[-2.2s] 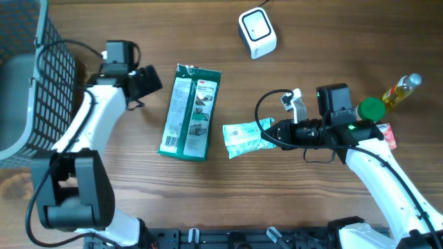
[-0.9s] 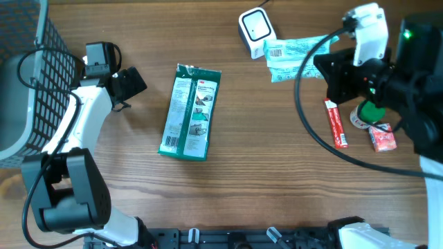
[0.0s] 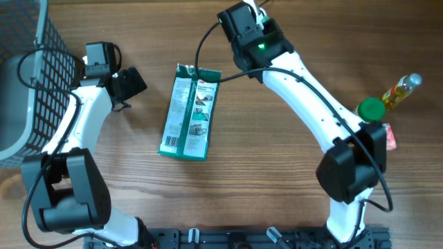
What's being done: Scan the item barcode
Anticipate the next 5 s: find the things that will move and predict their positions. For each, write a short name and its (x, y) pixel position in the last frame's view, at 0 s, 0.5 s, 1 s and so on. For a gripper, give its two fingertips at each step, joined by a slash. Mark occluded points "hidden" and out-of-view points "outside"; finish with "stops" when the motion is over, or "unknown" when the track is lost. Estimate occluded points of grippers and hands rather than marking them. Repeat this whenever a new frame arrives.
light teal wipes packet: (262, 25) (260, 27) (258, 30) (256, 32) hidden (303, 123) (306, 132) (309, 142) (310, 143) (319, 145) (328, 144)
robot's right gripper: (269, 33)/(270, 32) (265, 26)/(265, 26) (238, 45)/(239, 44) (242, 47)/(243, 46) (249, 38)/(250, 38) (299, 75)/(300, 75) (303, 134)/(303, 134) (290, 141)/(318, 129) (279, 126)/(312, 117) (285, 147)/(308, 149) (283, 141)/(316, 145)

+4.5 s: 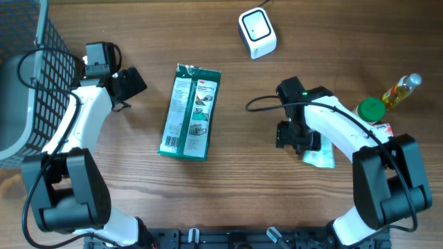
light teal wipes packet: (319, 145) (328, 144) (333, 143) stops
green 3M gloves package: (190, 112) (190, 112) (190, 112) (190, 112) (190, 112) (190, 112) (190, 112) (191, 112) (193, 113) (194, 114) (198, 115)
robot's left gripper: (110, 98)/(138, 82) (110, 98)/(138, 82) (110, 98)/(138, 82) (110, 98)/(138, 82) (110, 98)/(138, 82) (134, 88)/(154, 75) (139, 96)/(150, 89) (171, 101)/(171, 101) (168, 100)/(168, 99) (170, 106)/(170, 106) (173, 115)/(173, 115)
robot's right gripper: (285, 147)/(308, 149) (283, 141)/(316, 145) (259, 103)/(289, 109) (259, 101)/(289, 108) (265, 110)/(266, 111) (248, 119)/(255, 121) (225, 123)/(243, 127) (226, 122)/(248, 127) (221, 111)/(245, 120) (227, 114)/(252, 120) (229, 119)/(254, 126)

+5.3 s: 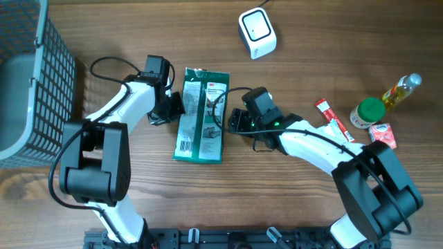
green 3M gloves package: (201, 116) (200, 116) (200, 117) (200, 118) (215, 122) (211, 105) (220, 69) (233, 29) (242, 8) (244, 14) (248, 19)
robot's left gripper: (178, 117)/(178, 117) (178, 117)/(178, 117) (178, 117)/(179, 117) (178, 117)/(178, 117) (157, 108)/(163, 105) (128, 107)/(153, 91) stops
robot's right gripper: (229, 121)/(252, 127) (202, 122)/(219, 127) (196, 126)/(206, 131) (197, 131)/(199, 132) (212, 136)/(212, 136) (222, 112)/(222, 111) (239, 85)/(239, 84) (238, 25)/(238, 24) outside (246, 16)/(246, 16) (233, 32)/(233, 31)

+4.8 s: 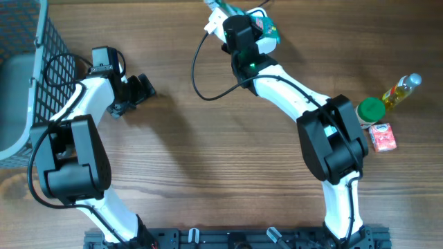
green 3M gloves package: (245, 18) (251, 21) (258, 22) (248, 84) (236, 124) (234, 131) stops
robot's right gripper: (239, 23)/(239, 23) (237, 31)/(237, 31) (247, 18)/(248, 18) (248, 94)/(249, 93) (232, 129)/(253, 110) (250, 107)/(282, 100) (249, 104)/(282, 98) (247, 92)/(280, 86) (346, 84)/(397, 79) (371, 148)/(435, 139) (323, 124)/(365, 118)

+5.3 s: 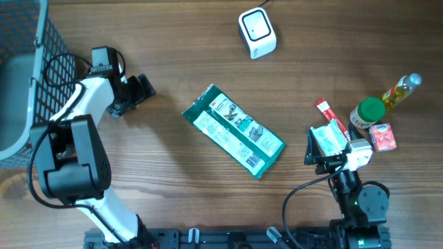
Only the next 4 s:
robot's left gripper: (127, 107)/(152, 92) (127, 107)/(152, 92) (127, 108)/(152, 92) (86, 69)/(119, 51) (77, 81)/(116, 65) (73, 122)/(113, 120) (99, 123)/(134, 121) (119, 131)/(155, 132) (119, 131)/(156, 132)

